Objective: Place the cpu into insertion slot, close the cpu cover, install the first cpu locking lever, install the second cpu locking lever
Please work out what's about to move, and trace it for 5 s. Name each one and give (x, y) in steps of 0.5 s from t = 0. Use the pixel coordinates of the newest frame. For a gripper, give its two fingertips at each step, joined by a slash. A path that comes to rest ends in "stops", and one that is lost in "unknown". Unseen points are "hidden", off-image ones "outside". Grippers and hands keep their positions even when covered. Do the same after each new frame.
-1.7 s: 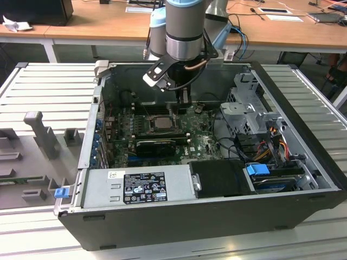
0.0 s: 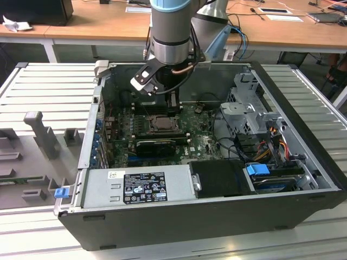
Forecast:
gripper: (171, 117)/(171, 116) (168, 117)/(168, 117) (166, 117)/(166, 117) (165, 117)/(165, 117) (165, 114)/(165, 114) (163, 108)/(163, 107) stops

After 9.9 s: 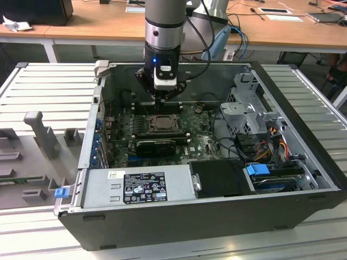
gripper: (159, 108)/(159, 108) (159, 108)/(159, 108) (159, 108)/(158, 108) (158, 109)/(158, 108) (158, 109)/(158, 109) (159, 109)/(158, 109) (161, 109)/(161, 109) (161, 110)/(161, 110) (158, 110)/(158, 110) (154, 111)/(154, 111) (150, 111)/(149, 111)

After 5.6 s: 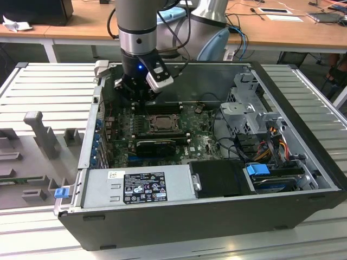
metal CPU locking lever: (146, 112) (146, 112) (146, 112) (146, 112) (146, 112) (146, 112) (148, 111) (153, 111) (159, 111) stops
gripper: (143, 112)/(143, 112) (141, 111)/(140, 111) (138, 110)/(138, 110) (137, 109)/(136, 109) (136, 107)/(136, 107) (136, 105)/(136, 105) (140, 105)/(140, 105) (148, 105)/(148, 105) (156, 106)/(156, 106) (157, 104)/(156, 104) (159, 107)/(158, 107)

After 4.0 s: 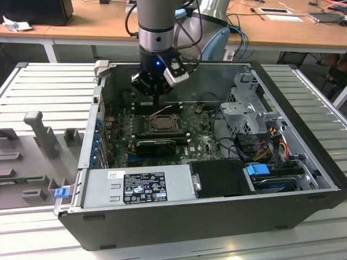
gripper: (156, 106)/(156, 106) (157, 104)/(156, 104) (159, 107)/(158, 107) (161, 109)/(161, 109) (162, 109)/(162, 109) (164, 109)/(164, 109) (165, 109)/(165, 109) (166, 110)/(166, 110) (167, 111)/(167, 111) stops

